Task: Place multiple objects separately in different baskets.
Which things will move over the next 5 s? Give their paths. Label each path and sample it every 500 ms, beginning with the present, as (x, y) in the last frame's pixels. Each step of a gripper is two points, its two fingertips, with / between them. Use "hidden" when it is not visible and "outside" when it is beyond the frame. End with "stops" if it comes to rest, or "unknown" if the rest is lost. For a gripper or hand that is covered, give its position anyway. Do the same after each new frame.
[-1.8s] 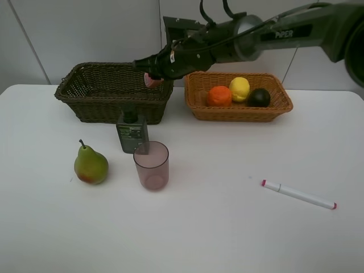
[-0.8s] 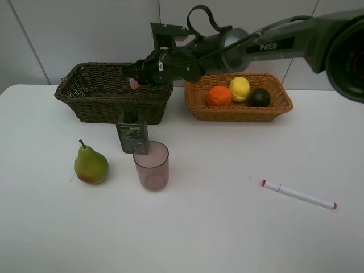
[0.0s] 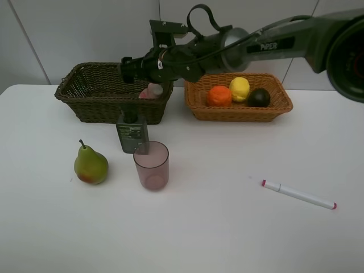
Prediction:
right gripper: (124, 79)/(122, 61) (125, 79)/(123, 60) (140, 45)/(131, 30) (171, 80)/(157, 60) (205, 112)/(189, 89) (246, 156)/(257, 148) (268, 190)/(286, 189) (284, 205)/(300, 204) (298, 216)/(310, 212) (298, 218)/(311, 215) (293, 218)/(305, 214)

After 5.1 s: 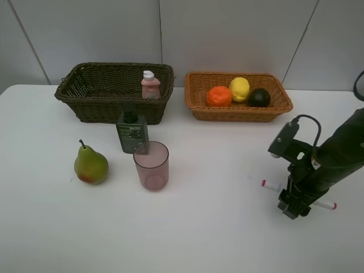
white marker with pink ends: (299, 195) (299, 195) (299, 196) (299, 198) (299, 194) (297, 170) (284, 126) (256, 83) (227, 40) (186, 31) (145, 32)
right gripper: (292, 218)/(304, 214) (290, 217)/(302, 211) (289, 216)/(299, 209) (289, 215)/(295, 209) (287, 210)/(292, 204) (284, 185)/(289, 180) (271, 141)/(274, 135) (241, 96)/(242, 90) (211, 51)/(209, 44) (168, 41)/(165, 34) (127, 45)/(122, 37)

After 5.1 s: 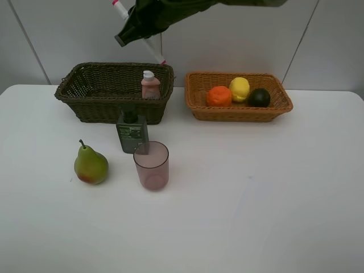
white marker with pink ends: (139, 32) (120, 32) (122, 60) (125, 77) (126, 77) (128, 77) hidden hidden hidden hidden hidden
right gripper: (121, 46)/(116, 38) (101, 48)/(97, 39) (105, 72)/(102, 65) (109, 92)/(106, 85) (111, 91)/(108, 84) (112, 90)/(110, 83) (117, 91)/(110, 79) (121, 78)/(111, 67) (125, 63)/(112, 53) (163, 25)/(150, 19) (198, 15)/(191, 6)

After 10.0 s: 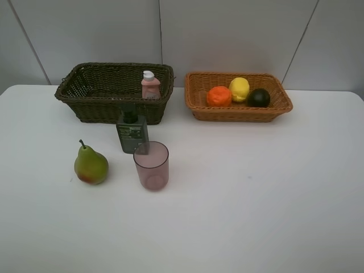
left gripper: outside outside outside outside outside (51, 131)/(48, 118) (90, 152)/(88, 137) (94, 164)/(92, 144) (97, 171)/(93, 152) (101, 178)/(98, 158) (103, 178)/(101, 160)

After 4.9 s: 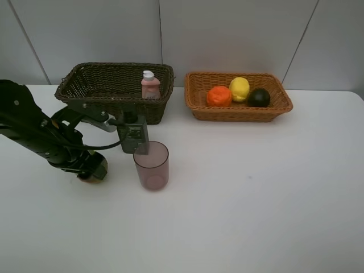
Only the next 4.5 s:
green pear: (91, 165) (91, 160) (91, 156) (82, 115) (83, 47) (126, 38) (170, 29) (195, 32) (197, 51) (199, 70)
left gripper: (104, 179)/(101, 160) (103, 175)/(101, 158) (103, 172)/(101, 155) (96, 135)/(93, 116) (101, 71)/(97, 55) (137, 62)/(140, 47) (174, 52)/(183, 40) (196, 54)/(208, 44) (198, 69)/(210, 60) (200, 85)/(212, 77)

